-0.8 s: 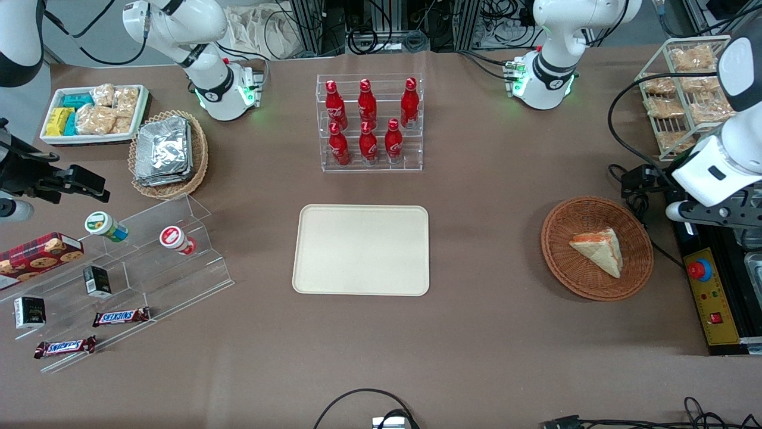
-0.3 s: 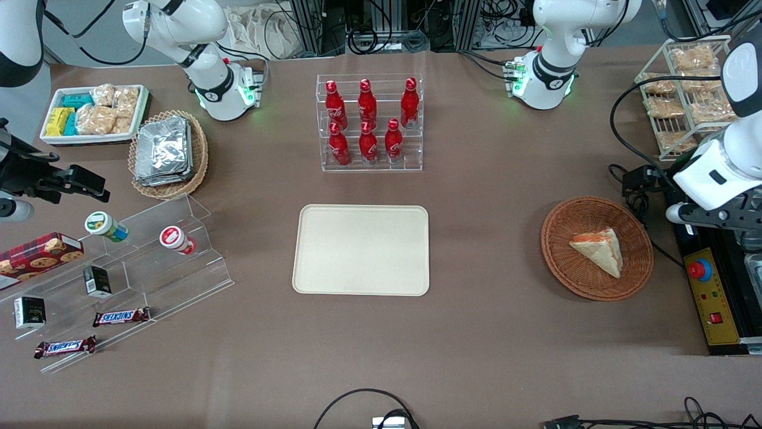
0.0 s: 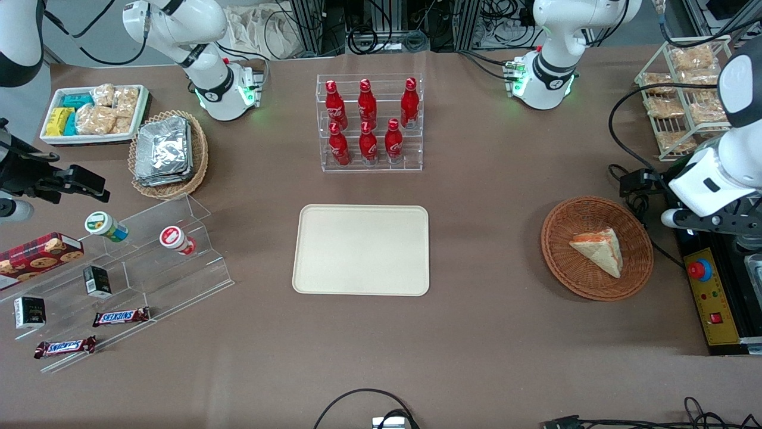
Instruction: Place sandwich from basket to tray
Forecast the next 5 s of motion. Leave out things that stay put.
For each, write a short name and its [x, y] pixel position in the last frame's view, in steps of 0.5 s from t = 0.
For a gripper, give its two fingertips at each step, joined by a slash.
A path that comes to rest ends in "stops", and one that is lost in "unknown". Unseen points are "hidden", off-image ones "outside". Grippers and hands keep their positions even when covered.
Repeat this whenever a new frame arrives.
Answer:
gripper: [623, 193]/[668, 197] [609, 214]/[650, 209] [593, 234]/[627, 223] [597, 243]/[623, 225] [602, 247]/[622, 225] [596, 252]/[612, 231] [600, 255]/[608, 245] [602, 245]/[607, 240] [529, 231]/[537, 228] [430, 242]/[438, 241] [400, 244]/[406, 244]

